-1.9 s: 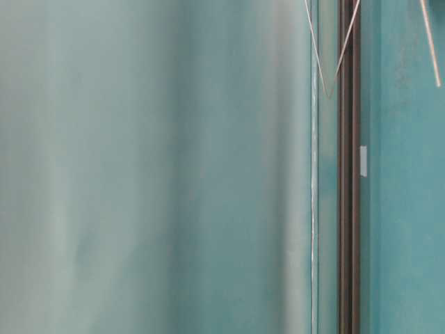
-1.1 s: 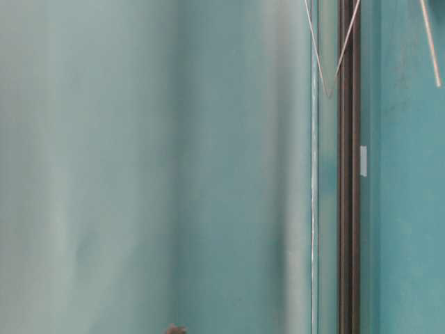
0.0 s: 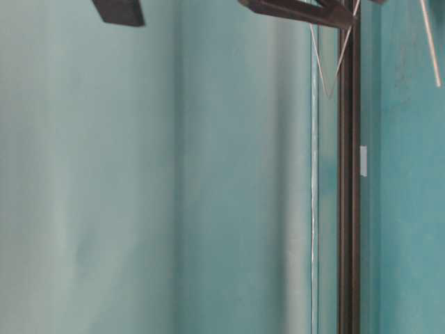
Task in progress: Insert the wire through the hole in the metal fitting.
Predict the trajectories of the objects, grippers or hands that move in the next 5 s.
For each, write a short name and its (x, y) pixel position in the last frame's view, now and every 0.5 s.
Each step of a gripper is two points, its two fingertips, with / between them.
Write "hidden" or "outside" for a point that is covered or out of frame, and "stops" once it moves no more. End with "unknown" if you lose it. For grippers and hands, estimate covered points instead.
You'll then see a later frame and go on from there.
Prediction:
thin wire: (430, 42) (430, 42) (430, 42) (430, 42) (429, 43) (408, 44) (373, 51) (347, 56) (368, 34) (415, 18) (433, 25)
right gripper: (353, 24)/(383, 1) (388, 30)/(427, 10) (407, 33)/(444, 15) (425, 43)/(444, 32) (438, 45)/(444, 42) (425, 41)/(427, 41) (393, 47)/(395, 46) (368, 48)/(370, 47) (366, 32)/(368, 31) outside outside

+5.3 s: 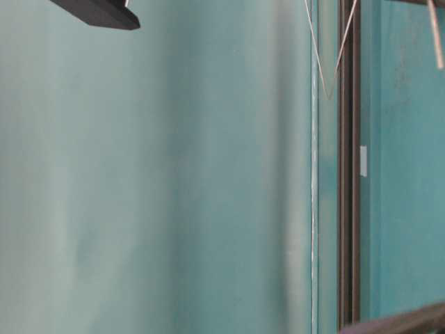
thin wire: (435, 33) (396, 42) (356, 50) (341, 53) stops

